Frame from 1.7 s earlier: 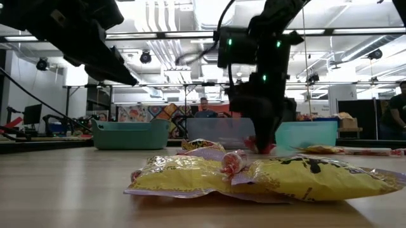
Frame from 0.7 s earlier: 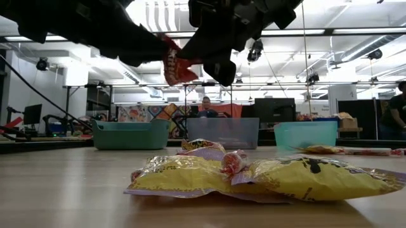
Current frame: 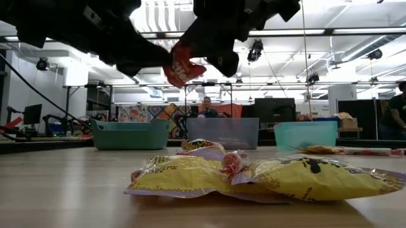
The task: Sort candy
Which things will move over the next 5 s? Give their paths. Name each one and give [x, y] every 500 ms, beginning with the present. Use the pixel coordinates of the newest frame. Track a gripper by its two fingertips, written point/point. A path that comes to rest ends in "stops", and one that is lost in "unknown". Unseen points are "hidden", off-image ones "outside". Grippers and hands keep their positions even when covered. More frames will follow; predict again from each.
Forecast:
red Skittles packet: [182, 65] [172, 34] [165, 14] [162, 9] [161, 16] [170, 35] [174, 34] [166, 42] [152, 65] [138, 87] [133, 109]
robot's left gripper: [171, 64]/[171, 64] [166, 32]/[166, 32] [154, 9]/[154, 9] outside outside [120, 23]/[118, 19] [140, 29]/[132, 10] [171, 41]/[170, 27] [180, 28]/[180, 25] [155, 71]/[156, 70] [130, 119]/[131, 118]
robot's right gripper: [183, 39]/[184, 50] [190, 23]/[194, 40] [167, 14]/[171, 29] [163, 15]/[164, 16] [163, 15]/[164, 16] [184, 67]/[185, 69] [178, 39]/[178, 41] [178, 40]/[179, 41] [178, 38]/[179, 43] [192, 39]/[198, 55] [193, 46]/[200, 61]

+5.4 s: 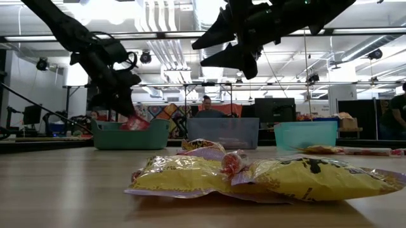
yellow candy packet: [320, 149] [320, 149] [320, 149] [320, 149] [290, 144] [235, 148] [200, 153] [200, 153] [200, 153] hidden hidden
robot's left gripper: [130, 117]/[133, 115] [134, 87]/[137, 83] [140, 53]/[142, 48] [142, 54]/[144, 50] [151, 60]/[153, 56] [174, 63]/[173, 58] [170, 125]/[164, 123] [184, 144]/[182, 144] [183, 157]/[182, 157] [189, 163]/[188, 163] [184, 154]/[183, 154]
robot's right gripper: [194, 49]/[201, 63] [227, 70]/[236, 81] [296, 125]/[308, 125] [304, 155]/[314, 150] [293, 143]/[293, 143] [221, 93]/[221, 93] [240, 130]/[240, 130] [239, 141]/[237, 140] [224, 135]/[231, 143] [220, 167]/[228, 171] [212, 159]/[212, 160]

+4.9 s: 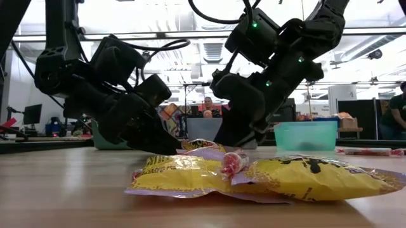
yellow candy packet: hidden hidden hidden [202, 36] [198, 42] [193, 56] [192, 53] [193, 49] [253, 77] hidden hidden
robot's left gripper: [189, 158]/[189, 157] [166, 93]/[165, 91] [169, 40]/[169, 35] [193, 40]/[194, 25] [192, 40]/[192, 38] [185, 62]/[185, 62] [185, 56]/[185, 56] [185, 55]/[185, 55] [172, 74]/[174, 72] [167, 69]/[169, 65] [147, 72]/[147, 62]
robot's right gripper: [213, 165]/[214, 166] [225, 97]/[226, 97] [234, 57]/[234, 57] [200, 37]/[200, 37] [197, 39]/[199, 38] [193, 31]/[198, 37] [196, 53]/[201, 58] [197, 52]/[197, 53] [256, 79]/[257, 79] [303, 110]/[305, 109] [278, 103]/[284, 101]

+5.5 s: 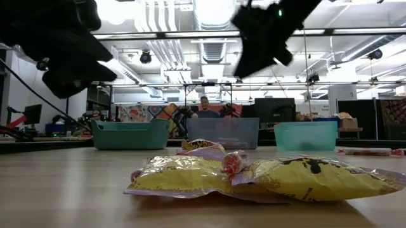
red Skittles packet: hidden hidden hidden hidden hidden hidden hidden hidden [20, 141] [72, 126] [116, 153]
robot's left gripper: [113, 76]/[110, 62] [131, 57]/[128, 39] [82, 78]/[77, 65] outside outside outside outside outside outside [81, 77]/[81, 77] [130, 76]/[130, 76]
robot's right gripper: [235, 76]/[240, 78] [199, 20]/[201, 22] [208, 34]/[210, 36] [227, 45]/[229, 50] [228, 41]/[231, 49] [229, 44]/[232, 52] [233, 51]/[236, 59] [233, 52]/[236, 60] [233, 53]/[236, 61] [234, 58]/[238, 65] [232, 60]/[235, 68]

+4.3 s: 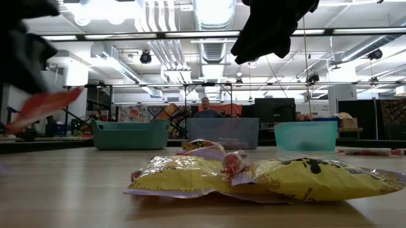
red Skittles packet: [43, 108] [115, 153] [117, 153] [119, 153] [124, 144] [133, 119] [142, 95] [122, 117] [114, 126] stops
robot's left gripper: [47, 100]/[47, 100] [119, 69]/[119, 69] [116, 99]/[116, 99] [118, 137]/[113, 139] [117, 156]/[114, 160] [123, 151]/[123, 151] [136, 96]/[136, 96] [120, 109]/[120, 109] [120, 113]/[123, 114] [148, 83]/[149, 82] [148, 67]/[147, 65]
robot's right gripper: [234, 55]/[237, 62] [233, 62]/[237, 69] [232, 61]/[235, 68] [233, 62]/[236, 69] [232, 61]/[235, 68] [231, 62]/[234, 69] [233, 68]/[236, 74] [228, 62]/[232, 69] [227, 60]/[231, 68] [234, 63]/[240, 75] [351, 112]/[356, 111]

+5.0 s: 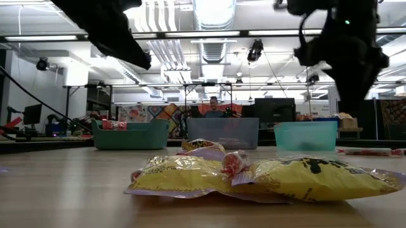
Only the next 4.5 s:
wrapped candy roll: [366, 151] [366, 151] [366, 152] [262, 93] [215, 92] [209, 115] hidden hidden hidden hidden
robot's left gripper: [148, 67]/[147, 65] [154, 61]/[154, 60] [150, 56]/[147, 54] [149, 73]/[148, 70] [149, 68]/[147, 65] [142, 76]/[141, 74] [126, 90]/[125, 87] [49, 91]/[34, 80] outside outside
robot's right gripper: [351, 112]/[356, 111] [360, 139]/[360, 136] [362, 162]/[362, 161] [269, 109]/[269, 109] [205, 71]/[205, 71] [207, 109]/[208, 109] [207, 87]/[214, 90] [219, 58]/[222, 65] [220, 51]/[222, 59] [222, 46]/[223, 54]

